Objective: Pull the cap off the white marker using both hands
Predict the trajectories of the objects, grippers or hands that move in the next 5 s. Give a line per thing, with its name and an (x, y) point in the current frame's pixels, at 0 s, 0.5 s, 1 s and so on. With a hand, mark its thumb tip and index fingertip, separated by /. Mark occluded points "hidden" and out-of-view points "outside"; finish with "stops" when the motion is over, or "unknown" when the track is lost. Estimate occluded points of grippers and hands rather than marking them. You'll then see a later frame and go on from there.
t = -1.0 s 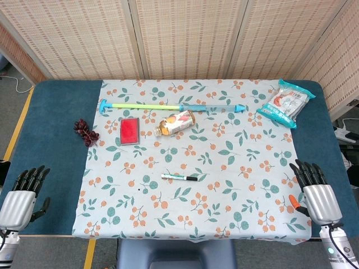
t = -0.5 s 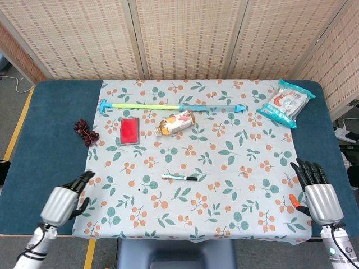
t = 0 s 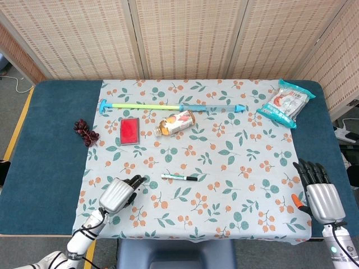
white marker with green label: (176, 177) (176, 177) (176, 177) (176, 177) (177, 176) (179, 175) (180, 179) (181, 181) (183, 183) stops
black marker cap: (192, 179) (192, 179) (192, 179) (192, 179) (193, 177) (196, 175) (198, 178) (198, 181) (201, 184) stops
left robot hand: (136, 193)/(146, 178) (154, 187)/(163, 174) (165, 182)/(172, 171) (169, 180)/(175, 173) (170, 179)/(175, 171) (170, 179)/(176, 170) (172, 182)/(177, 173) (173, 183)/(178, 175) (174, 186)/(180, 178) stops
right robot hand: (293, 195)/(293, 163) (292, 197)/(292, 164) (292, 197)/(293, 164) (294, 196)/(296, 163) (291, 196)/(292, 164) (238, 191)/(235, 171) (211, 186)/(208, 172) (203, 186)/(201, 177) (201, 187)/(200, 181) stops

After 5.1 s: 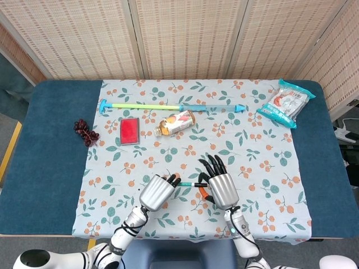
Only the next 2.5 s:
white marker with green label: (183, 184) (181, 184) (179, 183) (168, 178) (158, 179) (160, 180)
black marker cap: (201, 185) (198, 183) (200, 182) (210, 179) (210, 183) (202, 176)
left robot hand: (175, 187)/(181, 179) (173, 189)/(179, 179) (172, 188)/(177, 178) (159, 182)/(164, 173) (150, 182)/(154, 174) (148, 183)/(158, 166)
right robot hand: (200, 188)/(200, 182) (198, 186)/(198, 180) (200, 185)/(200, 179) (209, 181)/(209, 176) (210, 186)/(210, 180) (213, 183)/(208, 160)

